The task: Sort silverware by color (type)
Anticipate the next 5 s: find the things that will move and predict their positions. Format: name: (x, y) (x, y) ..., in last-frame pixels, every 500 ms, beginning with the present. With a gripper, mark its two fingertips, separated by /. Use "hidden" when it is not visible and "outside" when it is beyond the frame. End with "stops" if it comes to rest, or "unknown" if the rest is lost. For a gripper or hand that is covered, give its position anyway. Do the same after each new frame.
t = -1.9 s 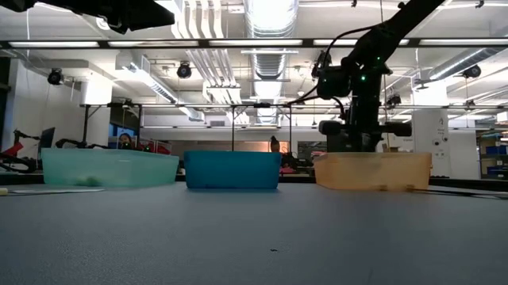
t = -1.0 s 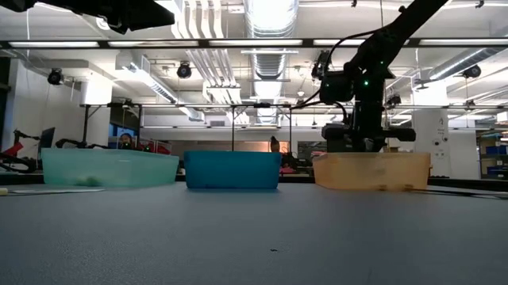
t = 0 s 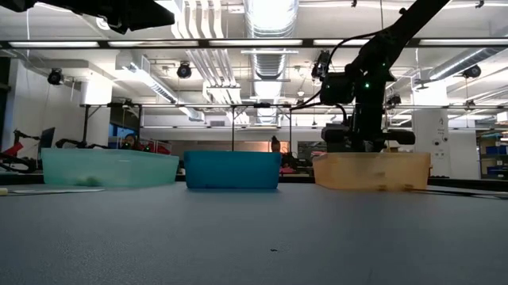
robot's left gripper: (173, 20)/(173, 17) (173, 19)/(174, 16) (174, 9)/(175, 3) (180, 43)/(181, 33) (169, 65)/(171, 52) (109, 111)/(112, 104) (24, 136)/(23, 135) (26, 115)/(18, 112) (46, 104)/(39, 101) (30, 126)/(25, 126) outside
robot's right gripper: (362, 172)/(363, 172) (359, 172)/(366, 172) (335, 143)/(342, 144) (311, 100)/(315, 101) (292, 65)/(294, 67) (282, 37)/(281, 40) (285, 21)/(283, 24) (318, 20)/(315, 23) (335, 19)/(332, 22) stops

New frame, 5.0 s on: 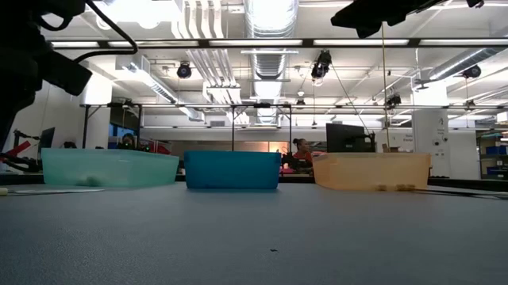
robot's left gripper: outside outside outside outside outside outside outside outside/(0, 194) outside/(1, 195) outside (2, 195)/(3, 195)

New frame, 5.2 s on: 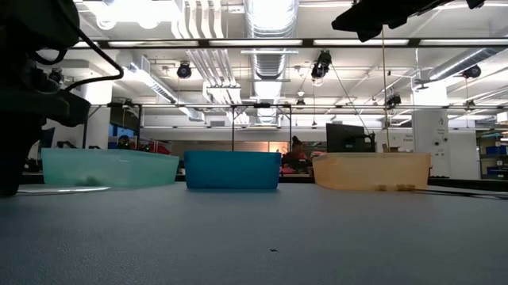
knife with cream handle: (19, 191) (25, 182) (30, 173) (46, 151) (61, 141) (79, 121) (96, 101) (108, 94) (118, 94) (113, 103) (118, 110)
robot's left gripper: (7, 192)/(8, 192) (17, 184)/(18, 184) (20, 174)/(21, 174) (44, 153)/(45, 153) (63, 142)/(64, 142) (84, 127)/(84, 127) (105, 96)/(106, 96) (121, 91)/(121, 91) (124, 93)/(125, 93) (117, 102)/(118, 102) (119, 109)/(119, 110)

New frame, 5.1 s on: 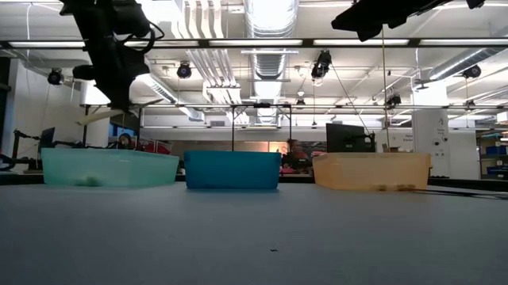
knife with cream handle: (120, 111) (116, 120) (114, 130) (114, 143) (117, 148) (118, 152) (118, 156) (119, 162) stops
robot's left gripper: (123, 110)/(124, 110) (119, 118)/(120, 118) (117, 130)/(118, 130) (115, 144)/(116, 144) (123, 147)/(123, 147) (120, 152)/(120, 152) (116, 158)/(117, 158) (116, 163)/(116, 164) stops

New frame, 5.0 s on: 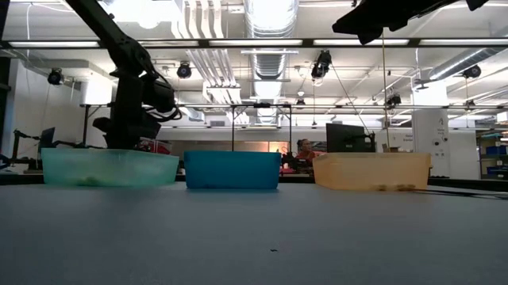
knife with cream handle: (120, 165) (120, 165) (118, 177) hidden hidden hidden hidden hidden hidden hidden hidden
robot's left gripper: (116, 165)/(117, 165) (116, 164)/(118, 165) (116, 164)/(119, 165) (134, 138)/(137, 138) (175, 86)/(177, 84) (192, 81)/(194, 78) (195, 63)/(196, 60) (196, 61)/(197, 59) (191, 45)/(191, 42) (193, 50)/(193, 46) (193, 50)/(193, 46)
robot's right gripper: (337, 27)/(333, 30) (337, 26)/(333, 30) (337, 27)/(334, 30) (335, 29)/(332, 33) (331, 36)/(331, 40) (351, 101)/(353, 106) (436, 152)/(440, 154) (475, 158)/(479, 158) (476, 161)/(481, 161) (480, 177)/(486, 174) (496, 193)/(499, 187)

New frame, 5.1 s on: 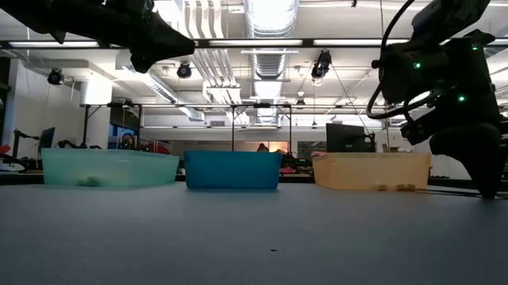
dark metal table knife: (471, 194) (471, 194) (459, 186) (451, 187) (451, 196) (451, 196) (451, 196) (448, 192) (398, 166) (336, 136) (299, 117)
robot's right gripper: (494, 198)/(496, 193) (495, 205)/(496, 204) (491, 197)/(492, 197) (426, 170)/(426, 170) (455, 176)/(455, 177) (472, 185)/(481, 186) (476, 211)/(483, 209) (476, 205)/(477, 205) (400, 156)/(400, 156) (319, 130)/(320, 131) (281, 79)/(282, 79)

